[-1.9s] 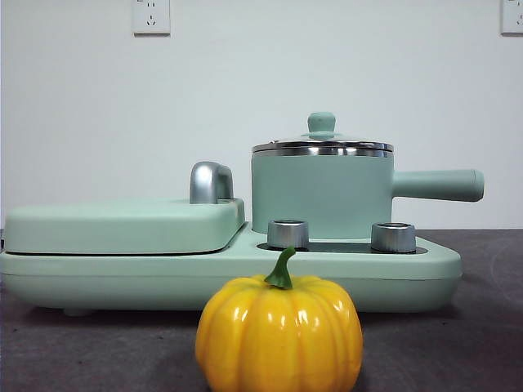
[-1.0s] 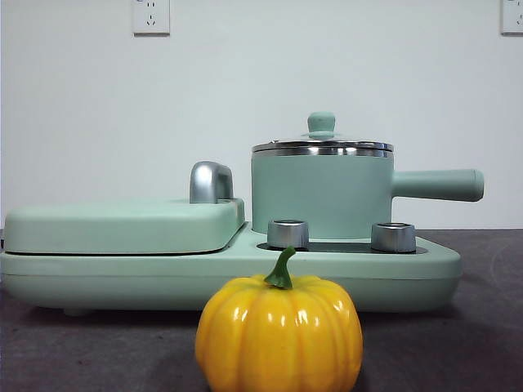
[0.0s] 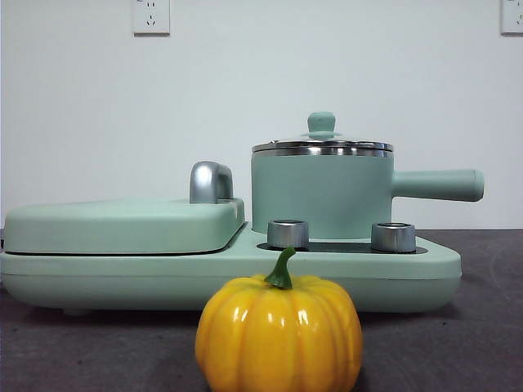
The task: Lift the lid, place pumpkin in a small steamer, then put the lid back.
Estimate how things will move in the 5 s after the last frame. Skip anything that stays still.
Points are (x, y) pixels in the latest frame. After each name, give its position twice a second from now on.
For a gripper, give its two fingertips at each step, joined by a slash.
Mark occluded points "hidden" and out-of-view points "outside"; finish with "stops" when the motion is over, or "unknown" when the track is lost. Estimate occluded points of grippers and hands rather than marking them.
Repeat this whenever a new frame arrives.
left gripper: outside outside outside outside (136, 5)/(192, 0) (201, 33)/(257, 0) (256, 84)/(312, 42) (290, 114)/(346, 87) (308, 131)/(354, 119) (316, 135)/(343, 129) (320, 122)/(339, 118)

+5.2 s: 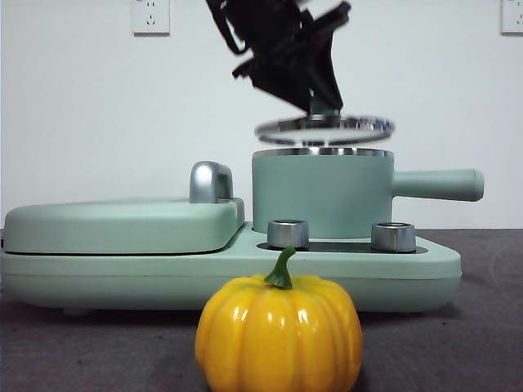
glass lid with green knob: (324, 124) (295, 73) (194, 58) (130, 66) (115, 68) (115, 68) (116, 68) (116, 68) (116, 68) (117, 70) (118, 73)
yellow toy pumpkin: (279, 333) (279, 333) (279, 333) (279, 333) (279, 333) (287, 328) (301, 320) (295, 170) (308, 105) (318, 142) (322, 171)
left gripper: (320, 115)/(340, 110) (291, 62)/(313, 56) (194, 47)/(210, 43) (131, 56)/(148, 54) (117, 58)/(133, 56) (117, 58)/(133, 56) (118, 58)/(134, 56) (118, 58)/(134, 56) (118, 58)/(134, 56) (118, 60)/(135, 57) (119, 63)/(136, 60)
right gripper: outside outside (298, 21)/(385, 115) (229, 162)/(345, 211) (200, 268)/(325, 283) (210, 325)/(333, 312) (224, 360)/(345, 328) (233, 198)/(341, 188) (264, 122)/(342, 126) (284, 155)/(345, 155) (290, 187)/(346, 186)

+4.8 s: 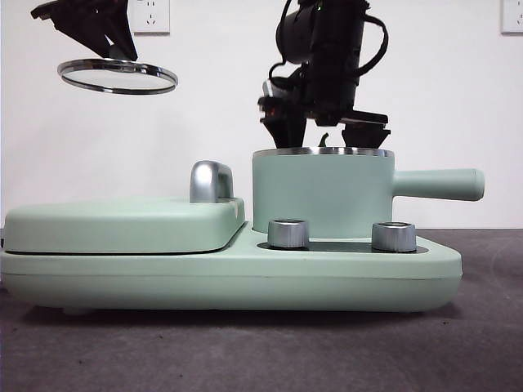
glass lid with green knob: (118, 72) (118, 73) (119, 74) (119, 74) (120, 74) (121, 73) (122, 74) (134, 74) (161, 73) (195, 72) (271, 57)
left gripper: (119, 63)/(136, 60) (119, 64)/(136, 61) (119, 65)/(136, 62) (119, 65)/(136, 62) (121, 64)/(138, 61) (122, 63)/(139, 60) (123, 63)/(140, 60) (135, 63)/(152, 60) (161, 60)/(179, 56) (194, 54)/(213, 49) (266, 37)/(289, 30)
right gripper: (291, 182)/(347, 182) (288, 192)/(344, 191) (284, 198)/(340, 198) (282, 198)/(340, 200) (279, 197)/(341, 200) (277, 143)/(341, 152) (288, 27)/(351, 46) outside outside outside outside

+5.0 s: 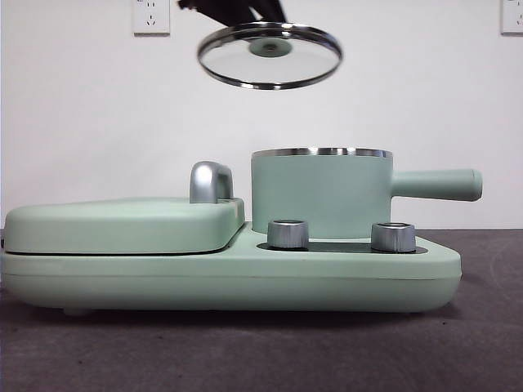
glass lid with green knob: (270, 56) (295, 87) (317, 116) (321, 133) (329, 135) (329, 137) (323, 138) stops
left gripper: (265, 35)/(288, 29) (290, 70)/(312, 64) (311, 105)/(333, 99) (316, 131)/(336, 125) (323, 130)/(343, 124) (322, 132)/(342, 127) (317, 135)/(337, 129) (303, 121)/(337, 111) (283, 98)/(339, 80) outside outside

